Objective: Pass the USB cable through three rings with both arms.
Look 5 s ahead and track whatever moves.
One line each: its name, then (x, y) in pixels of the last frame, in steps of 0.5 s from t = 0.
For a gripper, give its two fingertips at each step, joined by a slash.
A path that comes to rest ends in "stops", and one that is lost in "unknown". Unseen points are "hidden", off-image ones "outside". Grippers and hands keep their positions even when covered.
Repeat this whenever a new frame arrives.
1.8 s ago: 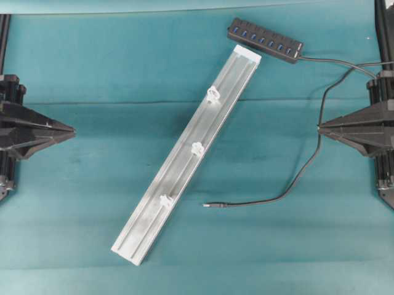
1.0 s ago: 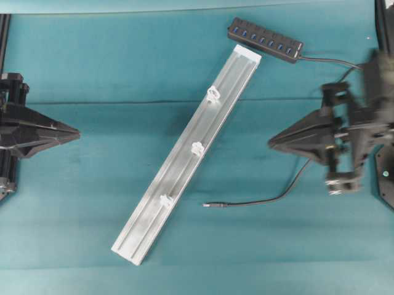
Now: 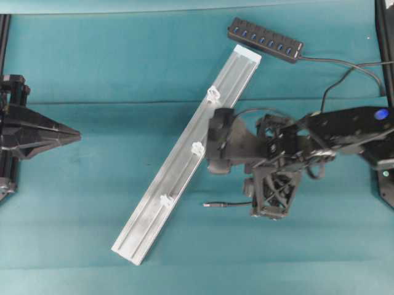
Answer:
black USB cable: (318, 141) (318, 141) (318, 141) (318, 141) (320, 142) (322, 142) (324, 143) (322, 116) (321, 91) (328, 72) (334, 52)
robot's left gripper: (75, 135)/(75, 135) (72, 134)/(72, 134) (70, 133)/(70, 133) (72, 134)/(72, 134) (73, 134)/(73, 134) (72, 132)/(72, 132) (71, 132)/(71, 132) (71, 131)/(71, 131) (66, 129)/(66, 129) (61, 125)/(61, 127) (38, 99)/(36, 111)
robot's right gripper: (244, 198)/(247, 165) (239, 200)/(241, 164) (242, 210)/(243, 176) (241, 217)/(241, 184) (242, 219)/(242, 188) (244, 210)/(244, 204) (246, 209)/(246, 204) (261, 195)/(259, 189) (266, 145)/(263, 139) (267, 100)/(265, 95) (280, 38)/(277, 32)

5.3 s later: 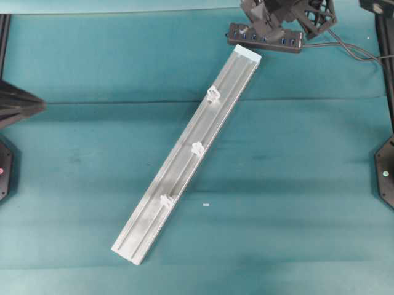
black USB cable: (337, 41) (334, 40) (329, 41) (323, 43) (320, 44) (317, 46) (314, 47) (313, 47) (311, 47) (309, 47) (307, 47)
robot's left gripper: (43, 94)/(42, 107) (54, 83)/(51, 117) (86, 95)/(86, 136) (109, 95)/(112, 134) (111, 96)/(115, 134) (111, 96)/(115, 134) (112, 96)/(115, 134) (113, 97)/(117, 135) (120, 97)/(124, 135) (162, 81)/(171, 115) (179, 93)/(193, 119)
robot's right gripper: (281, 12)/(278, 7) (275, 25)/(271, 20) (267, 38)/(263, 34) (258, 47)/(254, 43) (249, 60)/(245, 56) (245, 61)/(242, 57) (247, 66)/(243, 62) (245, 68)/(241, 65) (241, 74)/(237, 70) (238, 75)/(235, 71) (236, 80)/(232, 76)

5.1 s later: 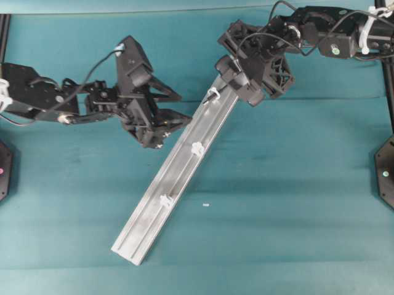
black USB cable: (307, 47) (305, 47) (305, 47) (305, 47) (305, 47) (305, 47) (305, 47) (304, 48) (301, 49) (297, 49) (295, 49)
robot's left gripper: (182, 93)/(196, 120) (189, 89)/(203, 114) (201, 85)/(216, 109) (203, 89)/(218, 112) (211, 97)/(213, 100) (211, 97)/(213, 100) (211, 98)/(212, 100) (208, 99)/(210, 102) (201, 101)/(202, 104) (200, 115)/(202, 118) (203, 121)/(205, 124)
robot's right gripper: (236, 80)/(232, 76) (232, 83)/(229, 79) (232, 83)/(229, 79) (232, 84)/(229, 80) (232, 84)/(229, 80) (232, 84)/(229, 80) (242, 96)/(221, 73) (238, 94)/(216, 65) (237, 88)/(217, 57) (232, 115)/(211, 83) (227, 117)/(206, 87)

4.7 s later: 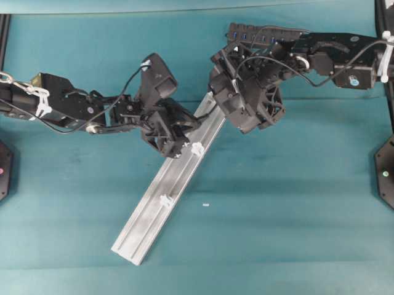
black USB cable: (295, 49) (294, 49) (294, 49) (294, 49) (294, 48) (293, 48) (292, 47) (291, 47) (289, 48) (288, 49) (286, 49)
robot's left gripper: (202, 121)/(203, 124) (203, 120)/(205, 123) (202, 120)/(204, 123) (202, 120)/(204, 123) (202, 120)/(204, 123) (202, 120)/(203, 123) (185, 110)/(202, 135) (147, 104)/(159, 130) (135, 103)/(147, 130) stops
robot's right gripper: (229, 116)/(208, 85) (224, 119)/(203, 91) (222, 119)/(202, 93) (217, 114)/(205, 100) (214, 111)/(208, 104) (213, 109)/(208, 104) (211, 105)/(207, 101) (213, 109)/(208, 105) (220, 115)/(215, 111) (224, 117)/(219, 113) (220, 122)/(216, 118)

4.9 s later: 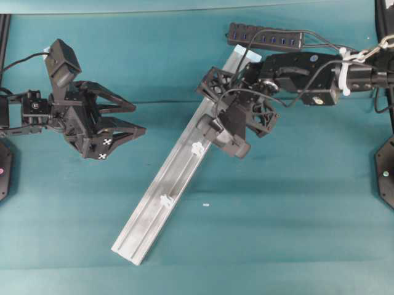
black USB cable: (286, 49) (283, 50) (281, 51) (278, 52) (276, 53) stops
robot's left gripper: (135, 104)/(147, 130) (135, 104)/(147, 130) (135, 105)/(147, 130) (138, 117)/(148, 142) (153, 138)/(164, 164) (166, 146)/(177, 172) (188, 145)/(199, 174) (190, 146)/(200, 170) (195, 150)/(200, 162) (195, 154)/(197, 158) (195, 154)/(197, 159)
robot's right gripper: (222, 121)/(217, 117) (218, 126)/(213, 123) (215, 131)/(210, 128) (214, 136)/(209, 132) (210, 139)/(206, 135) (208, 143)/(204, 139) (207, 144)/(203, 140) (207, 144)/(203, 140) (207, 144)/(203, 140) (207, 144)/(203, 140) (217, 154)/(192, 131)

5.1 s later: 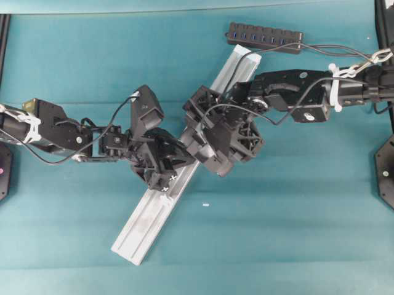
black USB cable: (273, 54) (268, 59) (262, 64) (259, 65) (259, 65) (259, 65) (258, 65) (258, 65) (257, 65) (254, 67) (251, 71)
robot's left gripper: (195, 154)/(197, 159) (185, 163)/(187, 167) (179, 169)/(181, 173) (182, 173)/(183, 176) (181, 173)/(182, 177) (180, 173)/(181, 177) (180, 172)/(181, 176) (180, 167)/(185, 181) (163, 158)/(171, 185) (150, 166)/(156, 194) (132, 190)/(136, 222)
robot's right gripper: (218, 155)/(189, 128) (212, 153)/(185, 125) (208, 170)/(183, 138) (204, 179)/(179, 149) (203, 176)/(181, 151) (194, 164)/(189, 158) (194, 162)/(190, 158) (191, 160)/(187, 156) (191, 162)/(186, 157) (194, 170)/(189, 167) (190, 174)/(185, 171)

